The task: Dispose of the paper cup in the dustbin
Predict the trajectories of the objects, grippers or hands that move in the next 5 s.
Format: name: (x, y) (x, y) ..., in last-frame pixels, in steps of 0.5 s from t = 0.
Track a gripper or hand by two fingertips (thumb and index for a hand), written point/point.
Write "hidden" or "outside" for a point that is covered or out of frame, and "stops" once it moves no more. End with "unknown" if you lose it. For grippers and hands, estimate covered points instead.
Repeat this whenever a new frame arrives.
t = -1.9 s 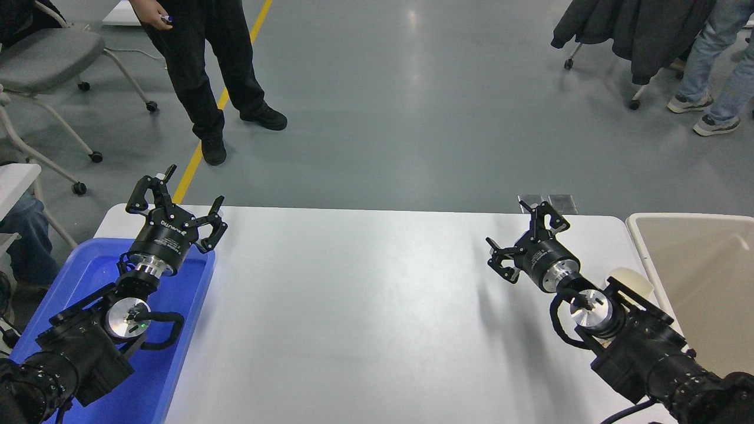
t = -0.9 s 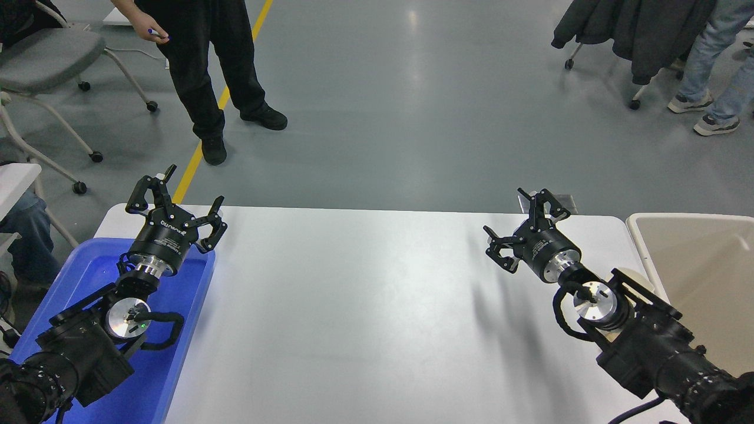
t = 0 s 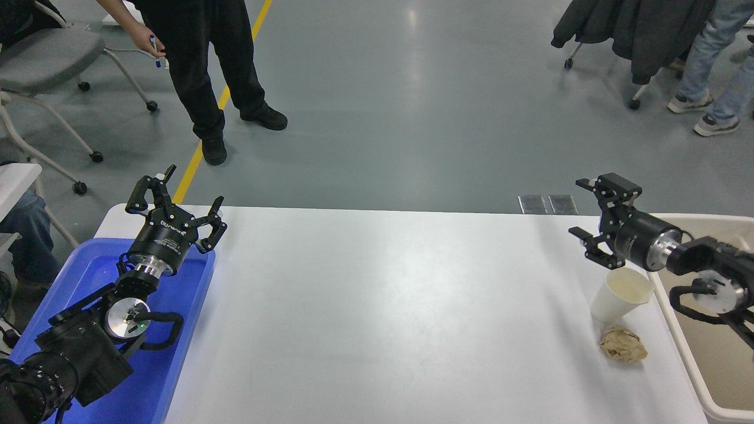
white paper cup: (620, 296) (620, 296) (620, 296) (620, 296) (620, 296) (620, 296) (620, 296) (622, 296) (621, 289) (629, 262) (681, 217)
right gripper: (577, 183)/(570, 230) (610, 199)/(627, 239) (630, 243)/(642, 246) (635, 272)/(644, 280) (622, 280)/(630, 290) (609, 278)/(617, 287) (614, 281)/(620, 291) (630, 286)/(638, 298) (632, 280)/(640, 291) (641, 255)/(651, 265) (699, 208)/(710, 220)
human hand on the left: (161, 46)/(158, 57) (158, 46)/(154, 57) (157, 34)/(154, 45) (157, 13)/(154, 23) (167, 2)/(164, 12) (165, 2)/(158, 8) (167, 3)/(160, 9) (168, 10)/(161, 16) (179, 2)/(169, 8) (197, 2)/(187, 8) (206, 3)/(199, 12)

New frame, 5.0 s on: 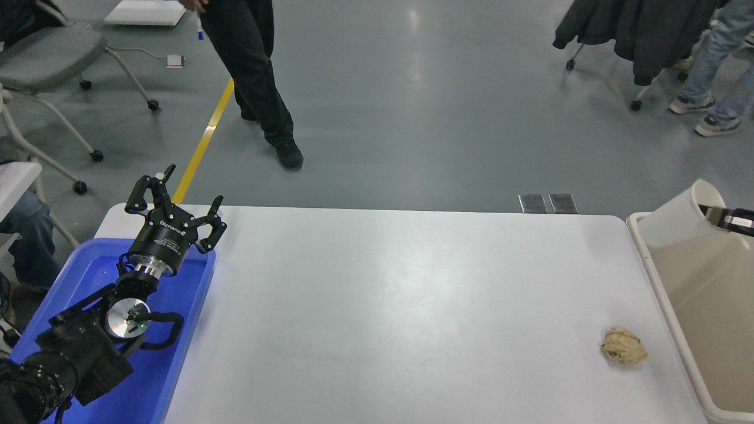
white paper cup: (682, 216) (732, 172) hidden hidden hidden hidden (743, 279) (727, 293) (719, 319) hidden hidden
right gripper: (700, 207)/(712, 219) outside outside outside outside outside outside (748, 306)/(738, 317) (737, 333)/(721, 345) (739, 338)/(713, 358) (747, 313)/(715, 332)
human hand on the left: (206, 4)/(199, 12) (250, 30)/(240, 35) (291, 31)/(280, 35) (340, 35)/(328, 37) (405, 54)/(393, 58) (484, 84)/(473, 89) (524, 96)/(512, 99) (526, 95)/(513, 95) (593, 87)/(581, 90) (659, 98)/(645, 102) (710, 93)/(696, 94)
human hand on the right: outside outside outside (411, 4)/(414, 8) (447, 8)/(449, 15) outside outside (617, 39)/(611, 47) (639, 44)/(634, 52) outside (710, 53)/(714, 67)

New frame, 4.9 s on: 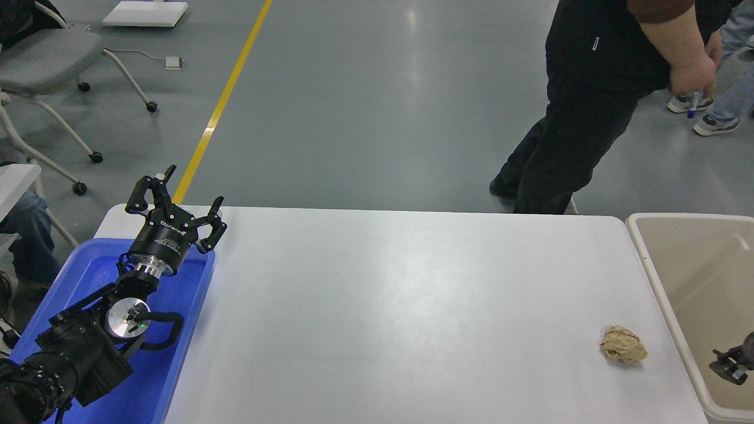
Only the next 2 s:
right gripper: (746, 339)/(715, 352) (751, 230)/(716, 269) (716, 163)/(687, 214) (642, 148)/(621, 199) (586, 148)/(562, 197)

